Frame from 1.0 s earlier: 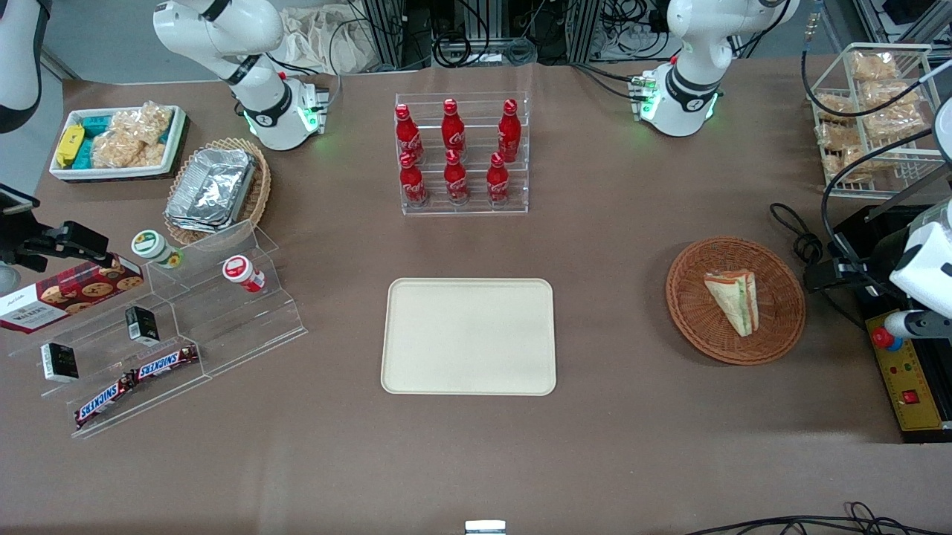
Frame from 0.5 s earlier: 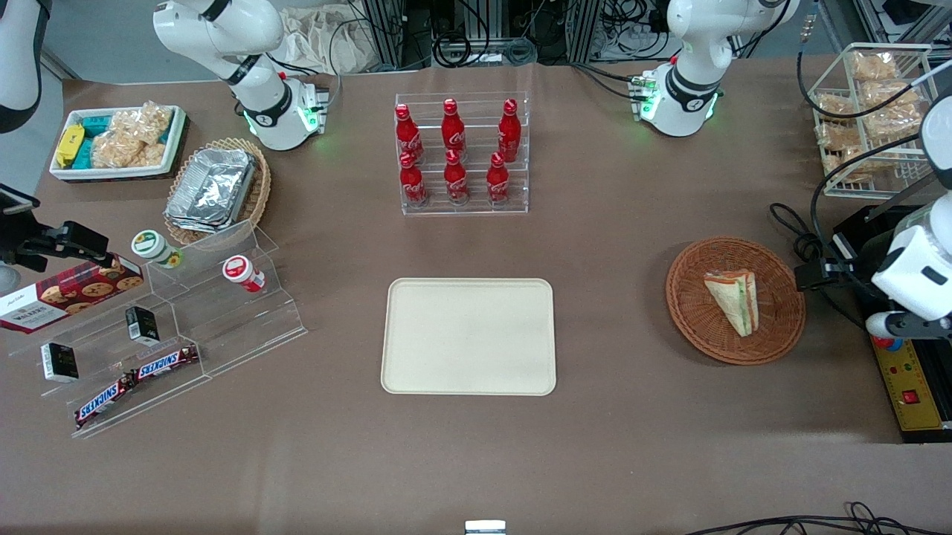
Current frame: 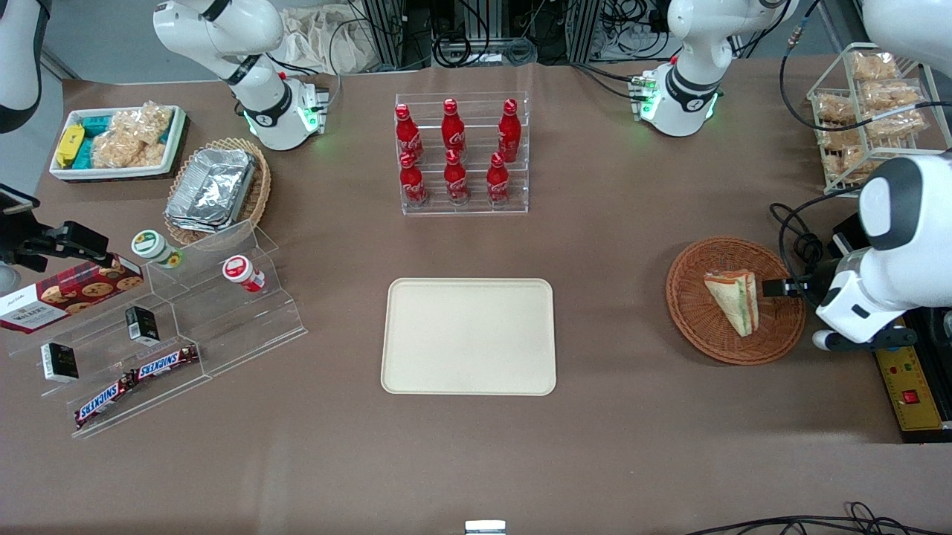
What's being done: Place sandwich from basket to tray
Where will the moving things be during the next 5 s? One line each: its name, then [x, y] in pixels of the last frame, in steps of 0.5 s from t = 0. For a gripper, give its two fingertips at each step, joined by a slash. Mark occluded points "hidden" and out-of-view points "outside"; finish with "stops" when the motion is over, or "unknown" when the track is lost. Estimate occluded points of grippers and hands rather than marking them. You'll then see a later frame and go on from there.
triangular sandwich: [735, 299] [735, 299] [734, 299] [738, 298] [741, 298] [672, 307] hidden hidden hidden hidden [534, 340]
gripper: [767, 296]/[816, 292] [741, 306]/[780, 292] [730, 314]/[764, 297] [730, 304]/[744, 297] [766, 304]/[775, 301] [697, 307]/[706, 306] [557, 324]/[565, 324] [533, 339]/[540, 339] [522, 340]/[552, 338] [575, 339]/[625, 331] [726, 306]/[788, 302]

